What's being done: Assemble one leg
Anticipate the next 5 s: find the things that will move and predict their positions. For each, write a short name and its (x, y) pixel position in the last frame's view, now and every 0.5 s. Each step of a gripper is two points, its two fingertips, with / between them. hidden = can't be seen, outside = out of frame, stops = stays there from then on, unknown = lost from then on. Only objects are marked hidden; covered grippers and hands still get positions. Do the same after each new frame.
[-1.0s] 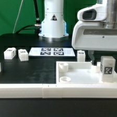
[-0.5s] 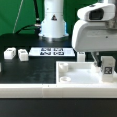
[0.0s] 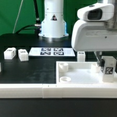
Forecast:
gripper: (104, 66)/(114, 65) (102, 65)/(113, 67) (102, 65)/(110, 68) (104, 64)/(108, 68) (102, 62)/(111, 70) (100, 63)/outside (99, 64)/outside (97, 65)/outside (104, 65)/(114, 65) (103, 65)/(114, 66) (103, 64)/(111, 67)

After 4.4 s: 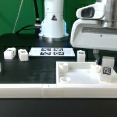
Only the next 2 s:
gripper: (102, 65)/(114, 66) (102, 64)/(112, 67) (105, 63)/(108, 67) (106, 63)/(107, 67) (107, 61)/(108, 69)

